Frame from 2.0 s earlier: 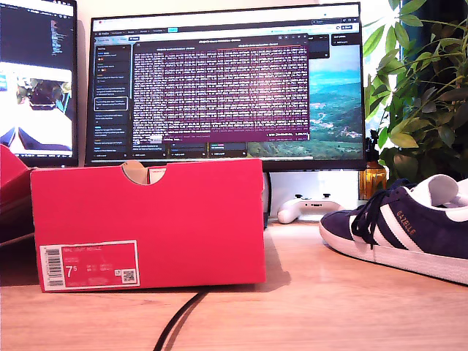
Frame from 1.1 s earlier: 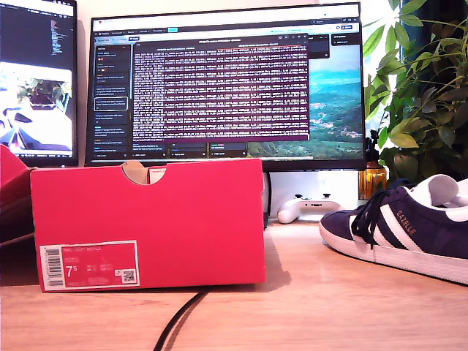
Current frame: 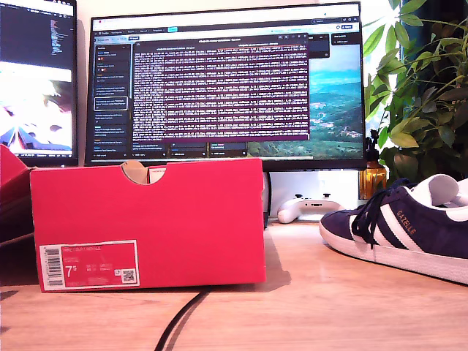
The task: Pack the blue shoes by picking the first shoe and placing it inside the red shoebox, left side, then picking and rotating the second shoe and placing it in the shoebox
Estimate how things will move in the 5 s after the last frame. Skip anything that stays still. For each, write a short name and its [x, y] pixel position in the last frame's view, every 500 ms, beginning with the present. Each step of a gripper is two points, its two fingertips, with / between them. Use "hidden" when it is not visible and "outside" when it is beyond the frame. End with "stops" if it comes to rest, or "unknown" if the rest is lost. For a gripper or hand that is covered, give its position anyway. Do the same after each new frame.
navy sneaker with white stripes: [412, 230] [412, 230] [412, 230] [412, 230] [412, 230] [412, 231] [401, 221] [331, 159] [261, 98] [213, 70] [164, 147]
left gripper: outside [35, 221]/[35, 228] [44, 230]/[44, 237] [44, 232]/[44, 238] [44, 236]/[44, 243] stops
right gripper: outside outside outside [409, 131]/[441, 134] [440, 201]/[460, 188] [442, 228]/[457, 214] [423, 242]/[432, 229] [331, 172]/[342, 166] [238, 101]/[251, 102] [176, 68]/[190, 73] [129, 141]/[142, 148]

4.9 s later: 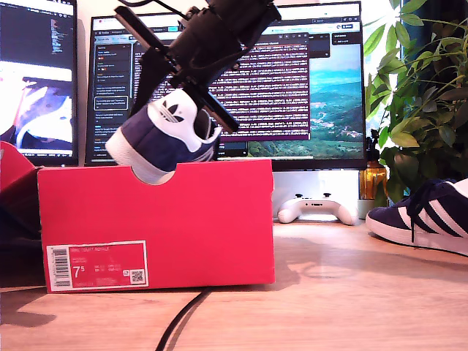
navy sneaker with white stripes: [165, 139] [159, 189] [151, 210] [144, 222] stops
right gripper: [129, 133]/[143, 140] [129, 183]/[141, 189] [127, 203]/[140, 208] [111, 193]/[142, 199] [104, 164]/[143, 174] [164, 149]/[206, 155] [236, 136]/[282, 139] [308, 124]/[357, 122] [361, 115]/[411, 110] outside outside

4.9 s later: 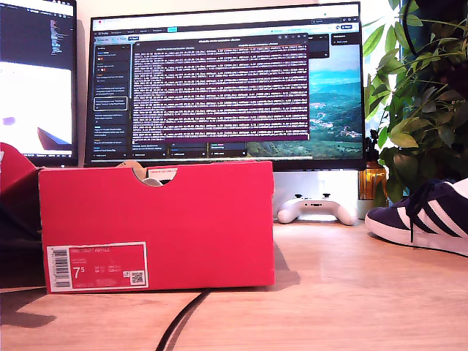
navy sneaker with white stripes: [433, 217] [433, 217] [433, 217] [426, 214] [416, 168] [383, 71] [332, 42] [287, 83] [242, 125] [225, 157] [225, 181]
left gripper: [45, 239]/[45, 246] [45, 239]/[45, 246] [45, 239]/[45, 246] [45, 239]/[45, 246] [45, 239]/[45, 246] [45, 239]/[45, 246] [45, 234]/[45, 241] [47, 220]/[47, 228] [49, 207]/[49, 215] [50, 202]/[50, 210] [50, 202]/[50, 210]
right gripper: outside outside outside outside outside outside outside outside [233, 122]/[239, 122] [230, 139]/[236, 139] [224, 164]/[230, 164]

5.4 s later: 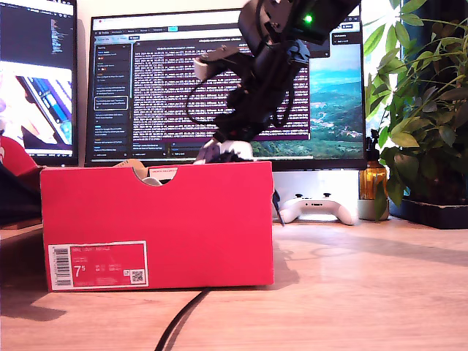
navy sneaker with white stripes: [222, 196] [220, 205] [220, 208] [221, 213] [221, 216] [221, 220] stops
left gripper: [49, 202]/[49, 210] [49, 202]/[49, 210] [49, 202]/[49, 210] [49, 202]/[49, 210] [48, 211]/[48, 219] [47, 223]/[47, 230] outside outside outside outside outside
right gripper: [216, 176]/[222, 175] [210, 184]/[217, 181] [215, 182]/[223, 178] [224, 178]/[232, 173] [234, 155]/[241, 149] [243, 126]/[250, 120] [265, 131]/[271, 128] [288, 133]/[292, 131] [307, 122]/[311, 119] [328, 93]/[333, 92] [343, 53]/[348, 51]

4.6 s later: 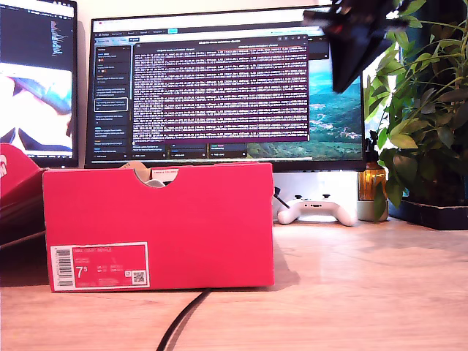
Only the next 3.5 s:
right gripper: [336, 94]/[341, 92] [345, 42]/[350, 41] outside outside outside outside outside outside

